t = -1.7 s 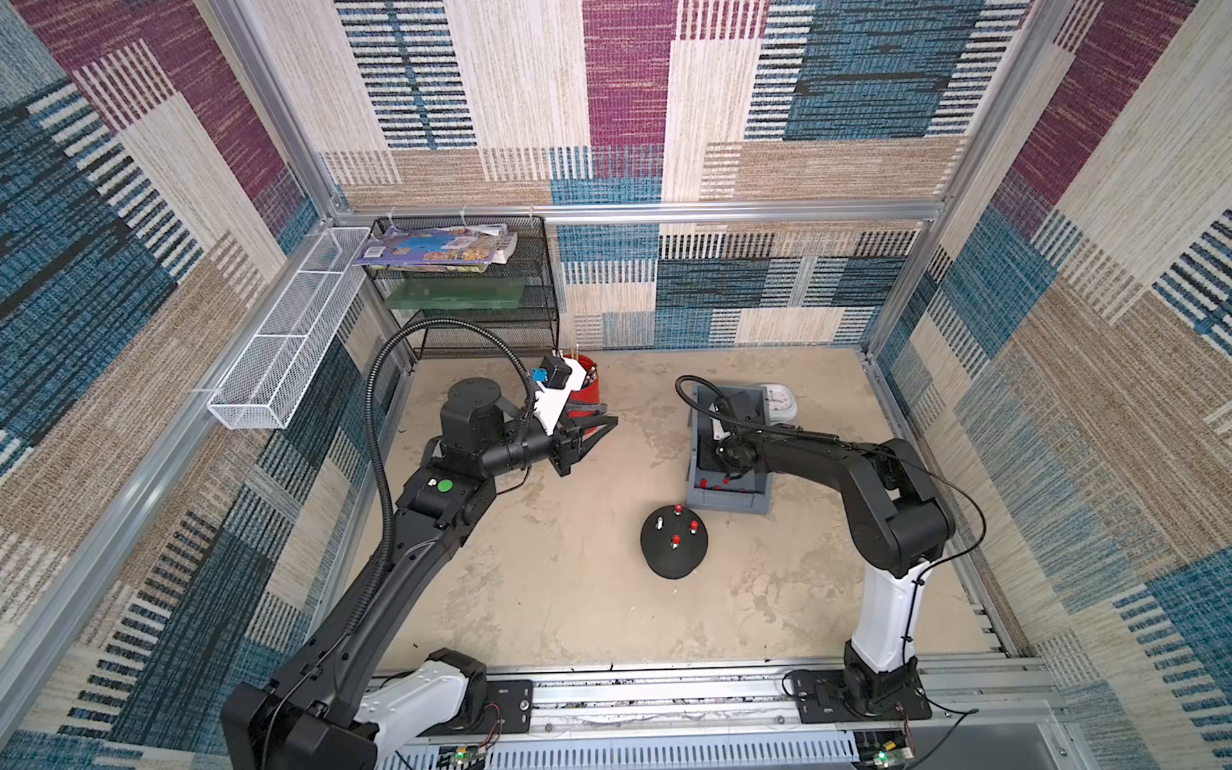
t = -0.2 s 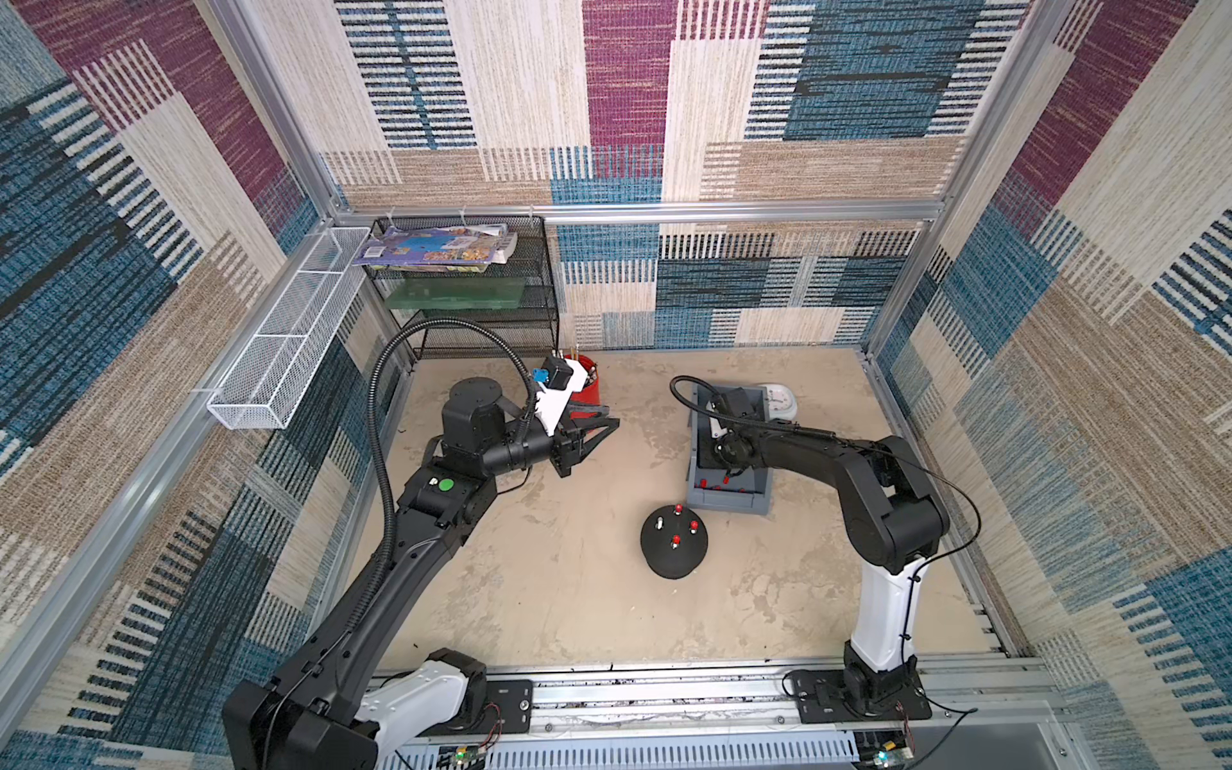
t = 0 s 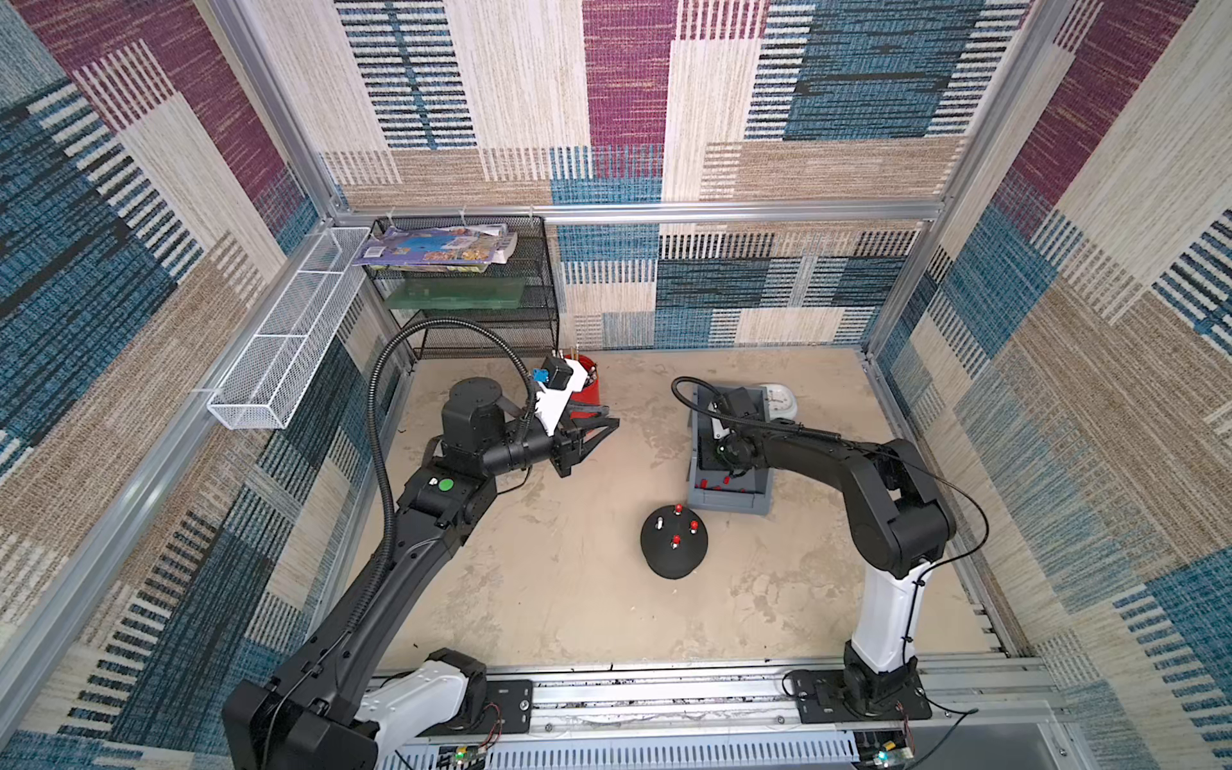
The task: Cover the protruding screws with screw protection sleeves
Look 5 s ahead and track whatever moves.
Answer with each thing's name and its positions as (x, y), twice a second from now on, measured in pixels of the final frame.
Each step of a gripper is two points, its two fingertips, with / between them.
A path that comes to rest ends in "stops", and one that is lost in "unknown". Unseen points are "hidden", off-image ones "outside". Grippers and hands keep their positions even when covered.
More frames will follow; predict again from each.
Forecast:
red screw protection sleeve: hidden hidden (687, 425) (692, 426) (687, 434) (682, 440) (681, 439) (680, 452) (676, 471) (673, 484) (672, 482)
robot's left gripper: (609, 412)/(617, 422) (620, 394)/(629, 401) (681, 409)/(684, 416) (689, 430)/(691, 444) (691, 440)/(692, 449) (689, 444)/(689, 449) (687, 448)/(687, 450) (685, 458)/(686, 460) (678, 481)/(678, 483) stops
robot's right gripper: (706, 457)/(707, 457) (709, 417)/(710, 417) (692, 405)/(693, 404) (697, 414)/(697, 413) (691, 424)/(691, 423) (683, 431)/(683, 430) (680, 435)/(681, 433) (682, 444)/(683, 419) (678, 465)/(677, 447) (670, 473)/(668, 462) (672, 482)/(669, 465)

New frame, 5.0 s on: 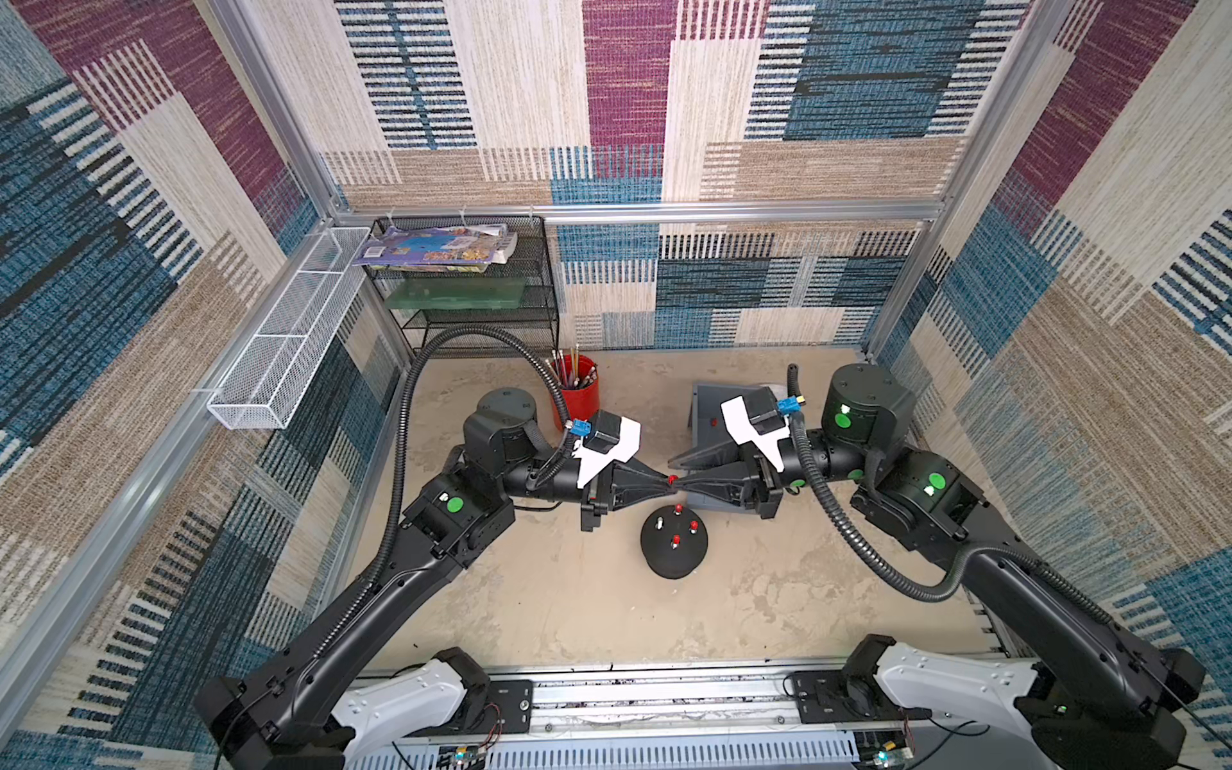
red screw protection sleeve: (672, 481) hidden hidden hidden hidden (662, 510) stops
robot's left gripper: (676, 486)/(676, 487) (676, 485)/(676, 486) (675, 485)/(675, 487) (620, 472)/(625, 486) (612, 460)/(618, 472) stops
robot's right gripper: (672, 483)/(669, 466) (670, 479)/(668, 468) (669, 475)/(669, 474) (663, 486)/(664, 485) (659, 515)/(660, 514) stops

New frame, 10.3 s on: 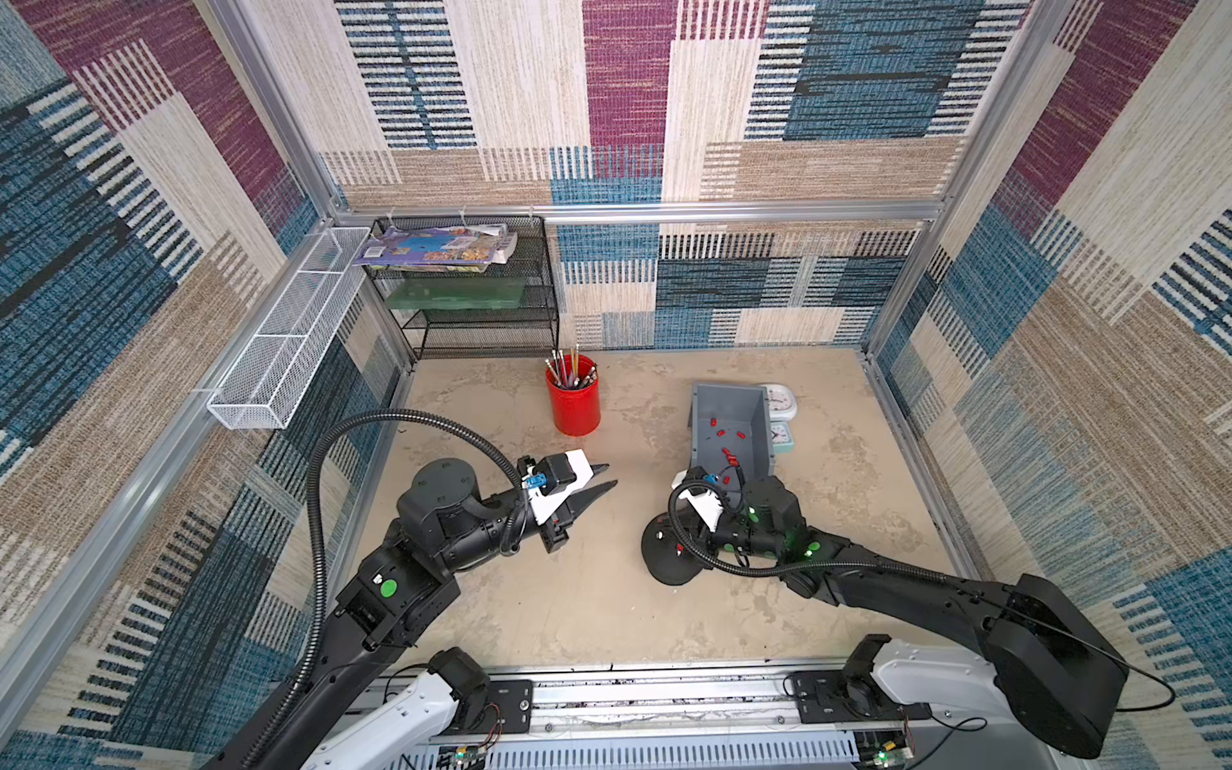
robot's left gripper: (608, 468)/(614, 481) (608, 468)/(614, 481) (608, 468)/(614, 481) (608, 469)/(615, 482) (609, 470)/(615, 483) (608, 470)/(614, 483) (608, 469)/(614, 482) (607, 468)/(613, 481) (483, 432)/(506, 432) (466, 485)/(487, 483) (467, 468)/(489, 465)
robot's right gripper: (657, 526)/(659, 522) (657, 526)/(659, 521) (659, 527)/(662, 522) (659, 527)/(661, 523) (657, 527)/(659, 523) (658, 529)/(660, 524) (656, 530)/(660, 523) (657, 526)/(663, 515) (776, 396)/(795, 399) (830, 467)/(850, 473) (815, 442)/(861, 453)

